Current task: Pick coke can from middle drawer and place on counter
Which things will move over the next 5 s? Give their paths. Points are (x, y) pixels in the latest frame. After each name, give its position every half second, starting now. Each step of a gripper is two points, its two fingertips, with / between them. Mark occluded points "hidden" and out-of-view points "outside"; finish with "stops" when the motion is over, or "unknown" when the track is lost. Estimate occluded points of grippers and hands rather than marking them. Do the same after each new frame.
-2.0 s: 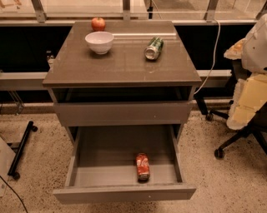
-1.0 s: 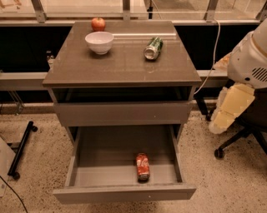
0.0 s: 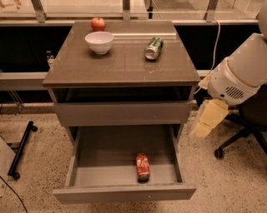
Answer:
robot gripper with yellow fingers: (193, 136)/(199, 84) (182, 139)/(191, 90) (166, 141)/(177, 97) (156, 143)/(172, 103) (147, 144)/(166, 109) (140, 144)/(162, 114) (138, 144)/(162, 115) (135, 146)/(161, 124) (130, 149)/(157, 133) (127, 153)/(155, 141) (124, 156)/(153, 149)

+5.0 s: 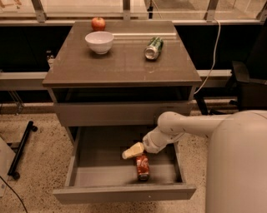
red coke can: (143, 167) (143, 167) (143, 167) (142, 167) (142, 167) (141, 164) (138, 154) (139, 149) (142, 144) (151, 128) (159, 110)
robot gripper with yellow fingers: (124, 156)/(153, 149) (124, 160)/(156, 157) (125, 161)/(156, 162) (130, 165)/(153, 165) (134, 167)/(151, 165) (134, 164)/(148, 161) (132, 154)/(142, 149) (134, 151)/(143, 143) (139, 148)/(147, 138) (148, 136)/(158, 121) (157, 120)/(167, 102)

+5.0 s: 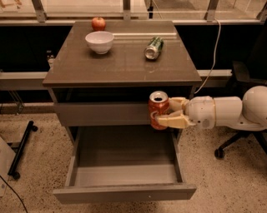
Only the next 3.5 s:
red coke can: (159, 110) (163, 91) (166, 77) (165, 63) (162, 56) (158, 55) (152, 56) (150, 58)
robot gripper with yellow fingers: (157, 120)/(167, 102) (162, 102)/(171, 84) (164, 87)/(173, 69) (164, 72)/(173, 56) (160, 65)/(170, 49) (155, 64)/(164, 49) (149, 65)/(159, 50) (147, 66)/(157, 53)

